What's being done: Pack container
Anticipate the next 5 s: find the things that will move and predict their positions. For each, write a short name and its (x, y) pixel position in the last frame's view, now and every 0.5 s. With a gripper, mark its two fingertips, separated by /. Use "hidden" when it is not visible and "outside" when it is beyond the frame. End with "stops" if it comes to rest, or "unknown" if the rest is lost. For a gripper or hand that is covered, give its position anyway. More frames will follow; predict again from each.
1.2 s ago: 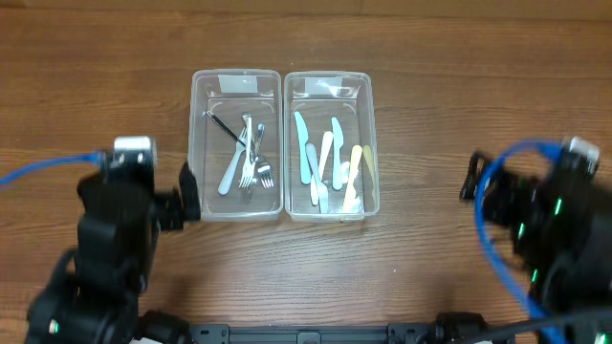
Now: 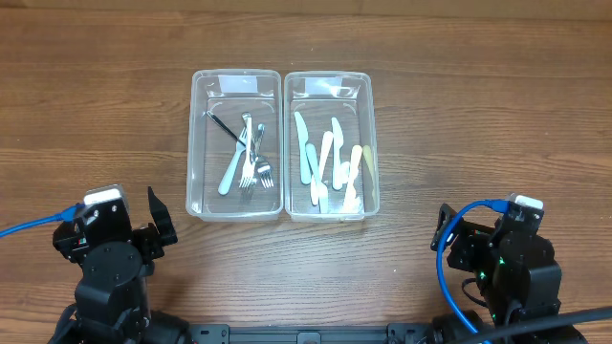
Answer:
robot's left gripper: (84, 206)/(149, 191) (84, 207)/(149, 191) (84, 207)/(149, 191) (83, 207)/(148, 191) (83, 207)/(148, 191) (83, 207)/(148, 191) (83, 207)/(148, 191) (81, 213)/(146, 196) (124, 190)/(183, 192) (142, 187)/(197, 192) (144, 187)/(198, 193)
robot's right gripper: (443, 208)/(495, 221) (455, 195)/(506, 203) (451, 179)/(504, 185) (438, 188)/(486, 196) (432, 190)/(481, 194) stops

